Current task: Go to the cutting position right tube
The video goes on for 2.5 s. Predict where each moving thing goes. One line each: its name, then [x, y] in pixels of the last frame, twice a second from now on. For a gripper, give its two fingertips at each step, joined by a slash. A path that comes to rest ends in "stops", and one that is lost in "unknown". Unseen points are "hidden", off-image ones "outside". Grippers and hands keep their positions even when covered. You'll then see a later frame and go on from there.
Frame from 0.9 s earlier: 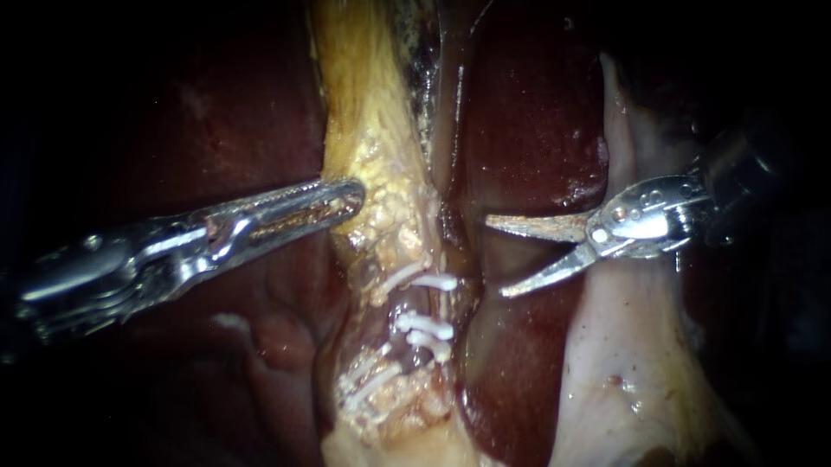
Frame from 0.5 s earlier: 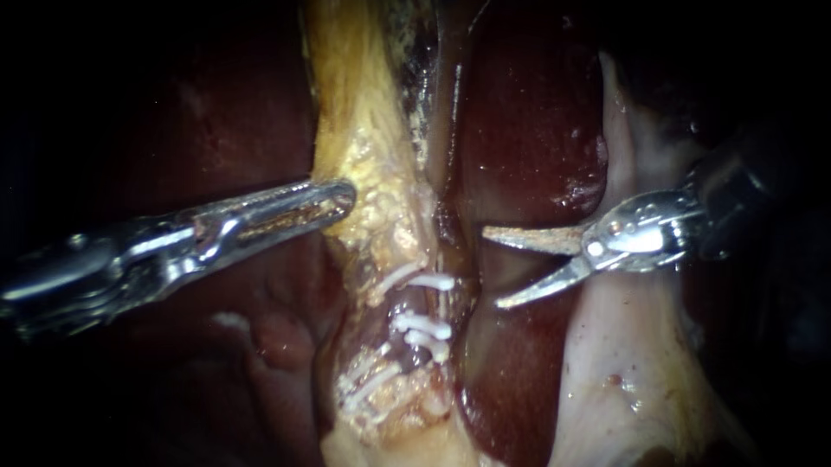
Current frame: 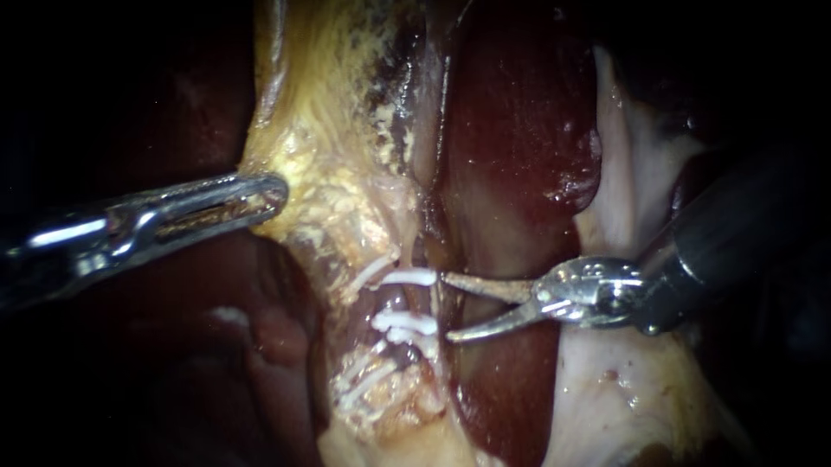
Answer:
right gripper: [443, 278]/[447, 337] [418, 294]/[408, 342] [404, 291]/[393, 336] [383, 292]/[387, 339] [365, 291]/[373, 337] [361, 290]/[372, 333]

